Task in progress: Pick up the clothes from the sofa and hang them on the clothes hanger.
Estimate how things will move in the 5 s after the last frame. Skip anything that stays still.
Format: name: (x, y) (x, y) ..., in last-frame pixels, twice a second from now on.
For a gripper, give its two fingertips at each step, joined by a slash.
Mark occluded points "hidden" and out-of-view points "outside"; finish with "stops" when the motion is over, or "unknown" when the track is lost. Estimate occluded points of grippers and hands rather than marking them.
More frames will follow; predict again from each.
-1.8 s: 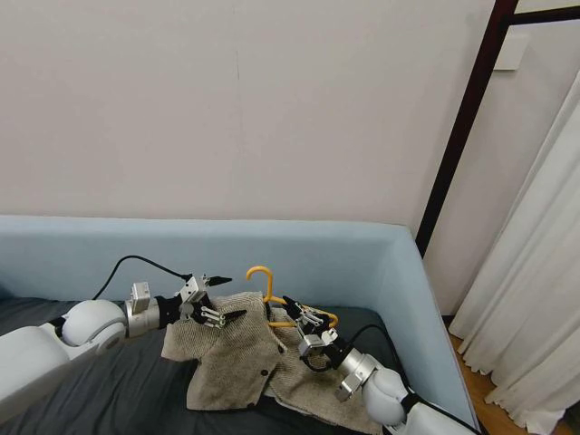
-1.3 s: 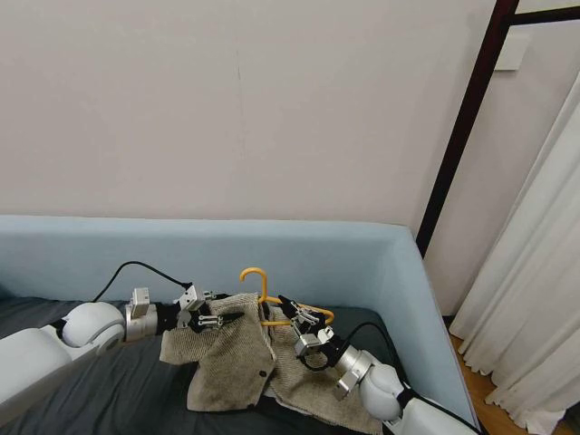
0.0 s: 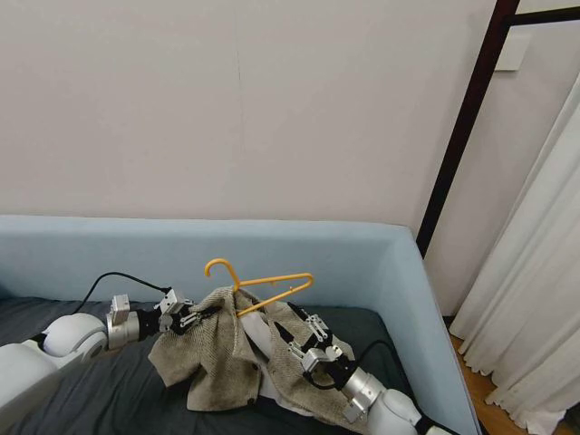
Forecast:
beige knit jacket: (258, 358) (263, 353) (267, 349) (268, 347) (268, 346) (267, 347) (265, 349) (261, 349) (256, 348) (252, 347) (250, 344)
yellow plastic hanger: (242, 295) (246, 284) (249, 276) (251, 274) (250, 273) (248, 274) (245, 276) (240, 279) (235, 281) (231, 294) (229, 305)
robot's left gripper: (217, 305)/(217, 306) (222, 293)/(223, 294) (229, 290)/(229, 291) (230, 289)/(231, 289) (229, 287)/(230, 288) (227, 289)/(228, 290) (224, 291)/(225, 292) (222, 292)/(223, 292) (212, 290)/(213, 291) (206, 300)/(206, 301) (202, 308)/(202, 309)
robot's right gripper: (293, 307)/(280, 325) (318, 345)/(298, 375) (299, 345)/(278, 374) (299, 341)/(279, 365) (297, 354)/(277, 379) (302, 349)/(289, 364) (296, 355)/(294, 357) (289, 360)/(289, 360) (307, 331)/(306, 331) (329, 298)/(329, 298) (338, 285)/(338, 285)

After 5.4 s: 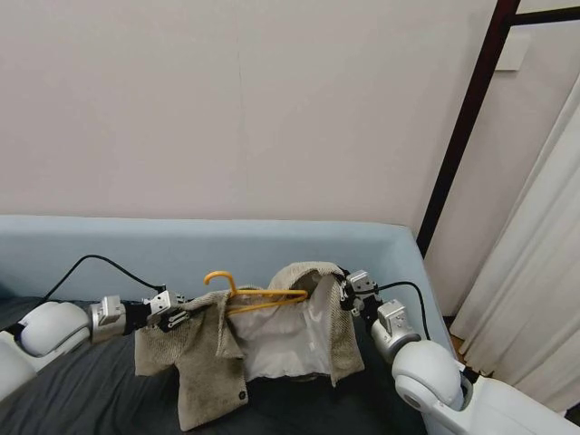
beige knit jacket: (251, 339) (270, 327) (289, 322) (303, 313) (313, 302) (313, 296) (313, 290) (313, 284) (312, 292) (312, 297) (313, 298)
yellow plastic hanger: (232, 301) (269, 284) (309, 274) (325, 264) (327, 253) (324, 248) (321, 243) (318, 238) (321, 245) (323, 249) (323, 250)
robot's left gripper: (201, 311)/(201, 312) (242, 290)/(242, 291) (293, 276)/(293, 276) (301, 274)/(302, 275) (300, 251)/(300, 251) (298, 246)/(298, 246) (293, 241)/(293, 241) (289, 242)/(290, 242) (294, 249)/(295, 249) stops
robot's right gripper: (341, 274)/(341, 274) (345, 263)/(345, 263) (356, 283)/(356, 283) (345, 263)/(345, 263) (329, 294)/(329, 295) (346, 289)/(343, 291) (353, 298)/(331, 315) (389, 275)/(350, 291) (384, 269)/(349, 270) (385, 268)/(371, 268) (377, 268)/(377, 268)

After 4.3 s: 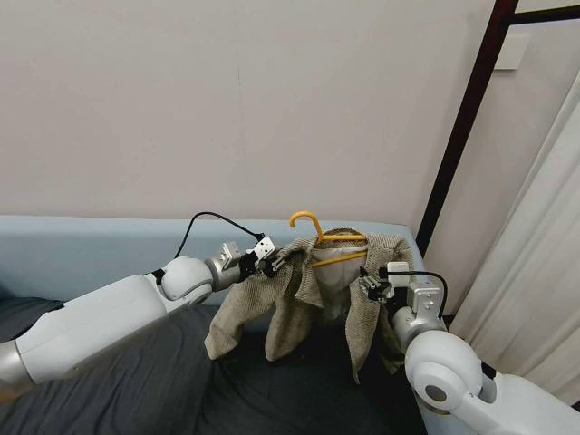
beige knit jacket: (312, 296) (313, 298) (313, 299) (313, 300) (318, 291) (315, 285) (309, 285) (302, 292) (303, 320) (313, 335) (316, 342)
yellow plastic hanger: (323, 248) (323, 250) (323, 251) (332, 258) (333, 251) (325, 243) (310, 241) (297, 245) (298, 268) (309, 284) (311, 293)
robot's left gripper: (296, 251)/(296, 251) (295, 253)/(295, 253) (292, 253)/(293, 253) (301, 256)/(301, 257) (304, 250)/(305, 250) (296, 244)/(296, 244) (278, 236)/(278, 237) (271, 241)/(271, 241) (273, 261)/(273, 261) (286, 273)/(286, 273) (289, 280)/(289, 280)
robot's right gripper: (387, 268)/(365, 269) (378, 268)/(377, 268) (379, 263)/(379, 263) (344, 256)/(344, 256) (328, 274)/(328, 274) (331, 285)/(321, 290) (354, 296)/(323, 316) (403, 241)/(365, 265) (376, 256)/(349, 286) (372, 276)/(351, 308) (358, 304)/(350, 316)

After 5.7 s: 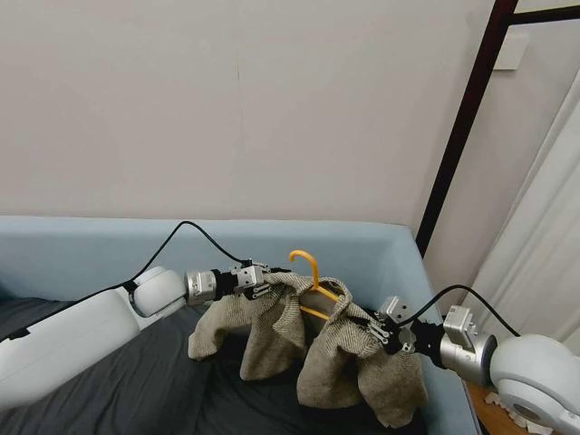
beige knit jacket: (317, 343) (324, 333) (332, 333) (326, 327) (324, 315) (333, 314) (330, 312) (330, 313) (328, 313) (333, 313) (338, 312)
yellow plastic hanger: (314, 295) (323, 280) (327, 271) (322, 263) (322, 247) (322, 246) (322, 243) (322, 244) (323, 245) (330, 241) (331, 238)
robot's left gripper: (288, 272)/(288, 277) (265, 231)/(277, 255) (245, 242)/(268, 274) (226, 248)/(256, 272) (221, 270)/(255, 281) (255, 265)/(277, 270) (261, 268)/(292, 278) (275, 271)/(294, 278) (287, 274)/(288, 275) (305, 267)/(306, 267) (297, 269)/(303, 272)
robot's right gripper: (354, 313)/(352, 316) (359, 304)/(357, 306) (358, 286)/(356, 288) (350, 276)/(348, 278) (350, 263)/(347, 264) (350, 262)/(347, 263) (351, 259)/(348, 260) (350, 260)/(347, 261) (350, 262)/(347, 263) (354, 256)/(351, 257) (355, 253)/(352, 254)

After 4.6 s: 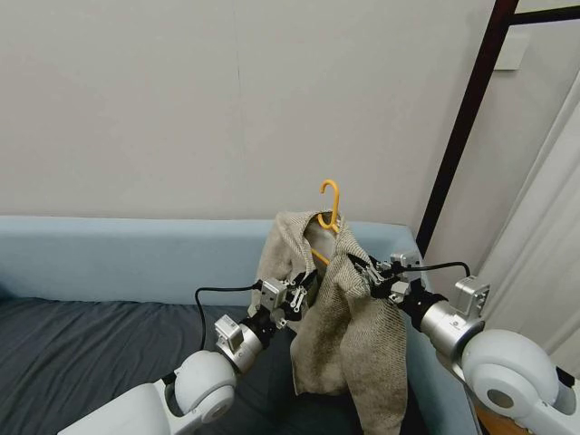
beige knit jacket: (335, 314) (339, 312) (346, 304) (374, 294) (416, 283) (468, 268) (519, 252) (530, 224) (530, 192) (527, 165) (508, 164)
yellow plastic hanger: (332, 240) (331, 237) (345, 230) (379, 214) (435, 195) (498, 174) (562, 152) (568, 117) (560, 78) (556, 45) (557, 46)
robot's left gripper: (309, 268)/(309, 268) (288, 265)/(298, 270) (248, 260)/(278, 272) (207, 303)/(244, 309) (152, 345)/(195, 344) (152, 371)/(196, 368) (171, 377)/(214, 375) stops
robot's right gripper: (355, 254)/(352, 255) (356, 252)/(353, 253) (369, 246)/(366, 247) (403, 229)/(400, 230) (459, 212)/(455, 213) (542, 190)/(536, 190) outside (540, 149)/(535, 150) (565, 96)/(559, 97) (573, 68)/(567, 70) (565, 70)/(560, 71)

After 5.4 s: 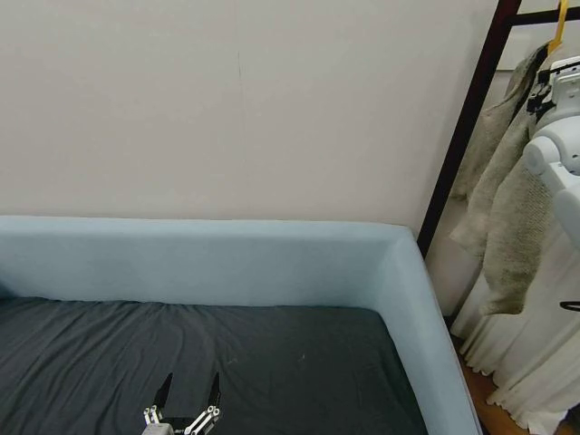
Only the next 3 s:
beige knit jacket: (509, 179) (492, 178) (489, 179) (477, 182) (455, 155) (469, 152) (482, 150)
yellow plastic hanger: (550, 58) (532, 63) (529, 66) (523, 67) (507, 70) stops
robot's right gripper: (559, 76)/(554, 78) (536, 71)/(531, 71) (540, 75)/(526, 77) (554, 49)/(509, 55) (540, 78)/(487, 84) (532, 219)/(485, 220) (549, 347)/(495, 343)

